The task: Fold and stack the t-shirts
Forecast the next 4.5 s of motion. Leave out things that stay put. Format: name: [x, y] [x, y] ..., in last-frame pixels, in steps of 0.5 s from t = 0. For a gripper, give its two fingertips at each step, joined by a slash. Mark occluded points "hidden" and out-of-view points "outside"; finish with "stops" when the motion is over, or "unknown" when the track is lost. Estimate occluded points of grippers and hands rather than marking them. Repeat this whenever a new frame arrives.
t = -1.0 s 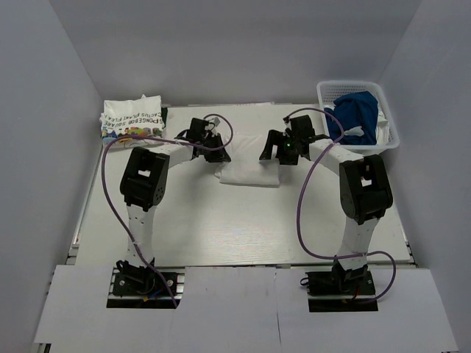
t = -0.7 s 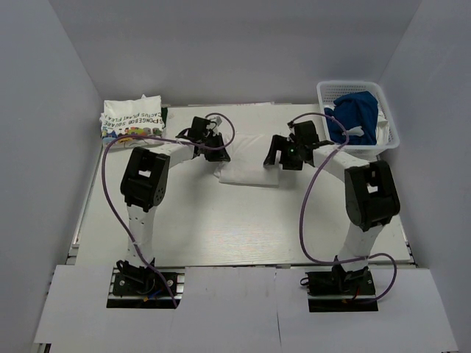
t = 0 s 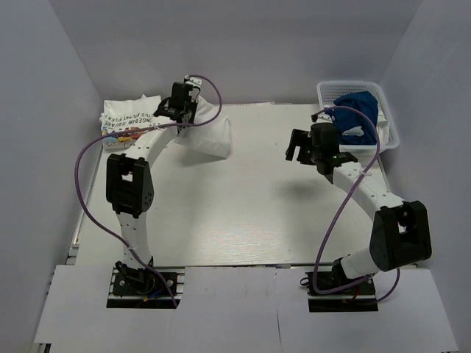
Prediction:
folded plain white t-shirt: [205, 131] [173, 119] [159, 105] [142, 98] [135, 110] [135, 110] [135, 110] [135, 110] [135, 112] [132, 115]
robot's left gripper: [184, 118]/[186, 118] [155, 100]/[157, 101] [140, 92]/[142, 92] [121, 89]/[123, 89] [113, 107]/[114, 108] [98, 101]/[119, 98] [105, 98]/[125, 92] [112, 97]/[131, 93] [118, 105]/[137, 101] [137, 86]/[160, 84]
robot's right gripper: [288, 152]/[309, 155] [291, 160]/[313, 162] [292, 159]/[314, 161] [291, 158]/[313, 160] [291, 156]/[313, 158] [286, 158]/[307, 160] [280, 156]/[301, 158] [276, 162]/[296, 164] [275, 159]/[295, 161] [280, 159]/[301, 160]

